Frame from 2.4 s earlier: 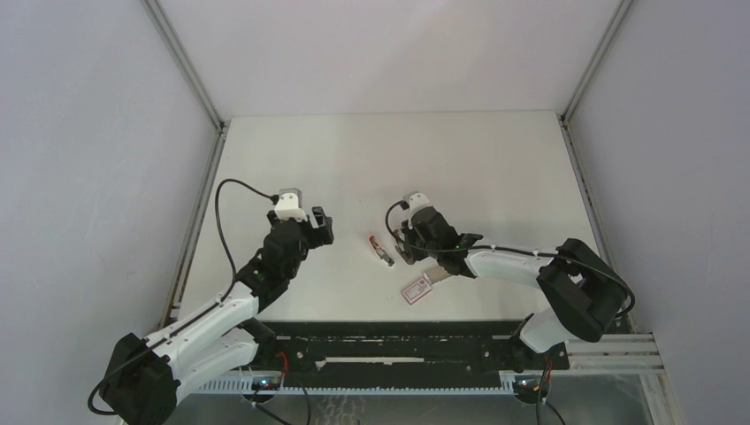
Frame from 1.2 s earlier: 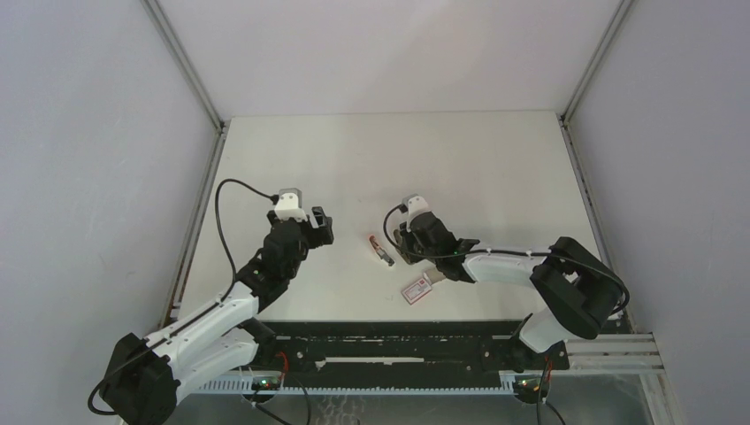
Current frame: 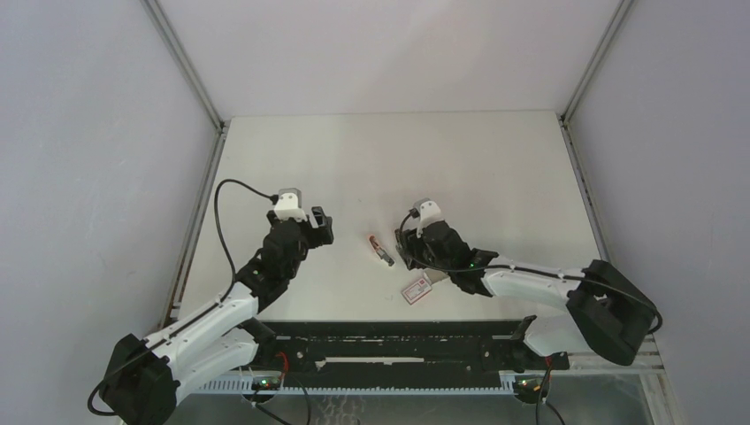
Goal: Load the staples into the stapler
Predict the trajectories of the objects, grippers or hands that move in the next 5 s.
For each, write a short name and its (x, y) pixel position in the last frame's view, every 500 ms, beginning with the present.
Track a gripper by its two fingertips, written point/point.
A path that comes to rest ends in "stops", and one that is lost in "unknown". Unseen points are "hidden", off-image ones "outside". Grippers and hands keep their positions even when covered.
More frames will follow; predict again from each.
robot's left gripper: (301, 219)/(329, 217) (301, 219)/(329, 217) (301, 219)/(329, 217) (301, 219)/(329, 217) (302, 220)/(330, 218) (347, 234)/(369, 240) (370, 239)/(384, 243) (375, 240)/(380, 242) (377, 243)/(381, 245) (379, 244)/(383, 247) (377, 250)/(386, 257)
robot's right gripper: (401, 252)/(416, 245) (408, 250)/(416, 247) (407, 250)/(415, 247) (410, 250)/(417, 247) (409, 249)/(417, 247) (412, 234)/(424, 230) (424, 241)/(435, 237) (424, 244)/(437, 240) (427, 243)/(441, 238) (429, 240)/(443, 235) (434, 238)/(448, 233)

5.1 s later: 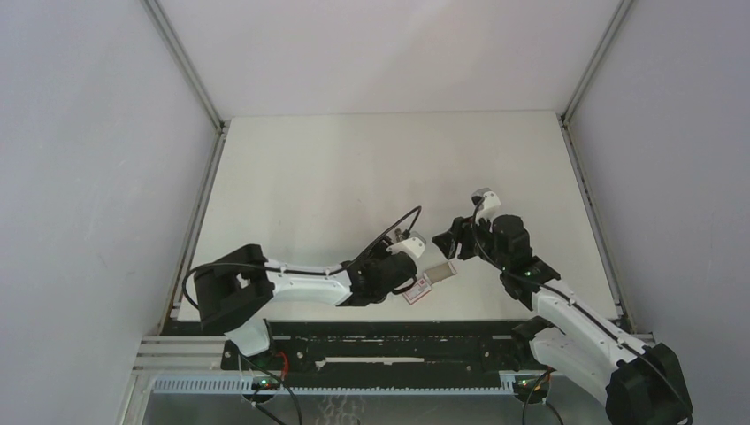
pink stapler: hidden hidden hidden hidden hidden hidden (382, 252) hidden hidden (396, 257) (397, 261)
robot's left gripper: (375, 249)/(387, 261) (383, 247)/(404, 268) (391, 243)/(410, 260) (387, 251)/(406, 265) (379, 255)/(397, 268) (372, 267)/(387, 278) (369, 268)/(377, 273) (372, 263)/(383, 273) (381, 267)/(382, 268) (391, 262)/(395, 266) (395, 268)/(399, 273)
robot's right gripper: (435, 237)/(449, 233) (439, 234)/(454, 230) (441, 234)/(460, 228) (441, 236)/(460, 229) (440, 236)/(459, 229) (440, 236)/(460, 229) (434, 239)/(456, 231) (433, 241)/(453, 235) (433, 243)/(453, 242) (411, 266)/(427, 269) (397, 253)/(414, 257)

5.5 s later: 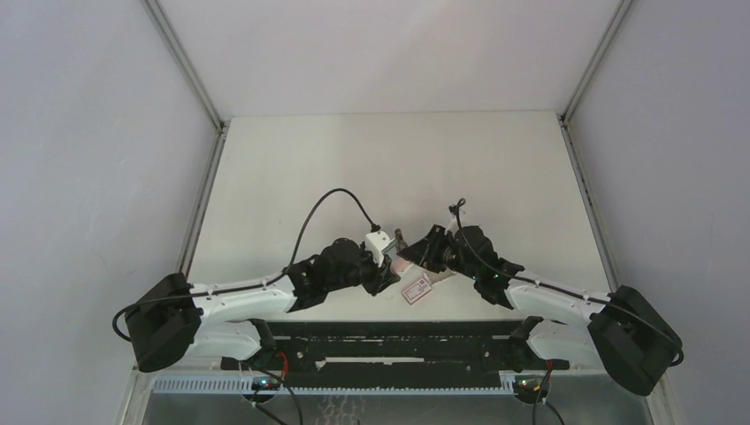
pink stapler: (398, 267) (394, 260) (389, 252) hidden hidden hidden hidden hidden (312, 220) stops
beige and black stapler: (403, 247) (403, 247) (403, 247) (403, 247) (403, 247) (403, 247) (403, 247) (403, 247) (395, 247) (377, 247) hidden
robot's left gripper: (395, 271)/(399, 276) (396, 269)/(401, 274) (370, 250)/(375, 254) (310, 222)/(317, 221) (309, 229)/(316, 229) (297, 221)/(323, 218) (369, 211)/(391, 218) (388, 226)/(406, 235) (399, 229)/(403, 232) (372, 223)/(376, 225) (359, 236)/(364, 237)
robot's right gripper: (400, 254)/(404, 255) (396, 250)/(411, 253) (423, 234)/(442, 236) (444, 238)/(466, 238) (445, 241)/(467, 241) (447, 240)/(470, 240) (449, 238)/(470, 234) (445, 241)/(466, 235) stops

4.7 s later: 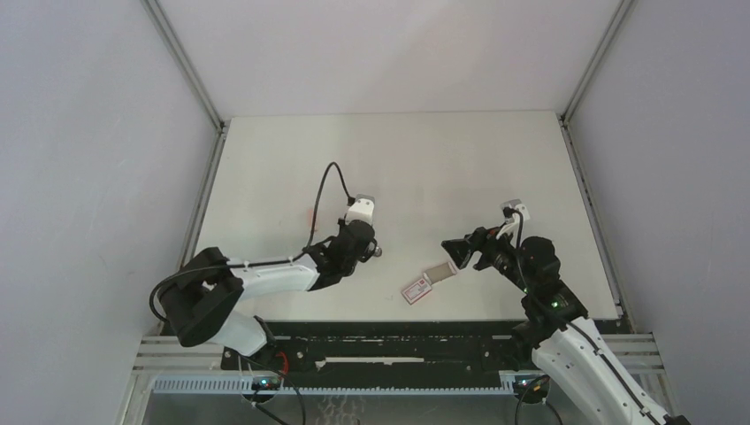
beige and black stapler: (369, 247) hidden hidden hidden (370, 252) (370, 252) (370, 252) (371, 253) (374, 256) (379, 257) (398, 252)
robot's left gripper: (359, 231)/(364, 232) (361, 239)/(368, 241) (371, 246)/(387, 252) (354, 242)/(380, 253) (363, 241)/(385, 252) (367, 250)/(387, 261) (364, 258)/(383, 271) (362, 261)/(375, 270) (364, 260)/(374, 268) (372, 264)/(378, 269) (393, 254)/(398, 259)
robot's right gripper: (444, 242)/(464, 236) (444, 242)/(464, 237) (444, 242)/(465, 237) (444, 242)/(465, 237) (442, 243)/(463, 238) (442, 244)/(462, 238) (443, 242)/(464, 237) (446, 240)/(467, 236) (446, 241)/(467, 236) (444, 241)/(468, 237) (419, 257)/(434, 256)

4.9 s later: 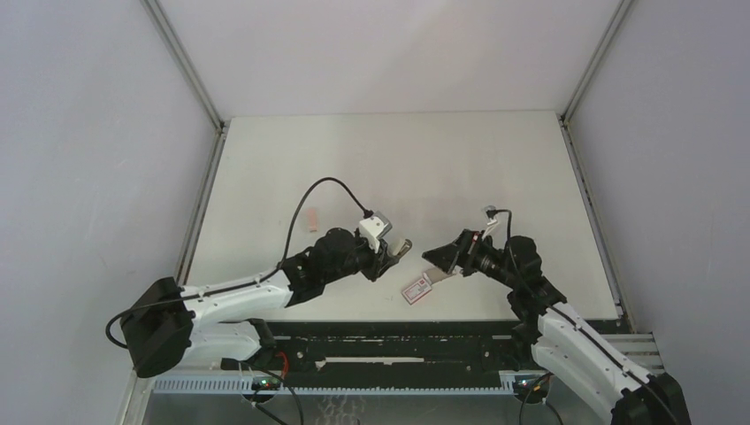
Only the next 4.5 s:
beige and black stapler: (397, 251) (401, 255) (398, 259) (397, 259) hidden hidden hidden hidden (343, 232) (343, 232)
robot's left gripper: (392, 253)/(397, 258) (397, 259)/(402, 264) (397, 259)/(402, 264) (396, 258)/(401, 264) (362, 246)/(369, 248) (336, 240)/(343, 240) (337, 240)/(352, 241) (333, 227)/(359, 228) (249, 200)/(276, 185) (219, 241)/(246, 220)
robot's right gripper: (423, 254)/(438, 253) (397, 256)/(412, 254) (394, 246)/(409, 247) (399, 246)/(405, 246) (421, 226)/(445, 225) (438, 230)/(467, 229) (439, 233)/(467, 232) (440, 232)/(468, 230) (482, 203)/(511, 209) (503, 219)/(535, 227)

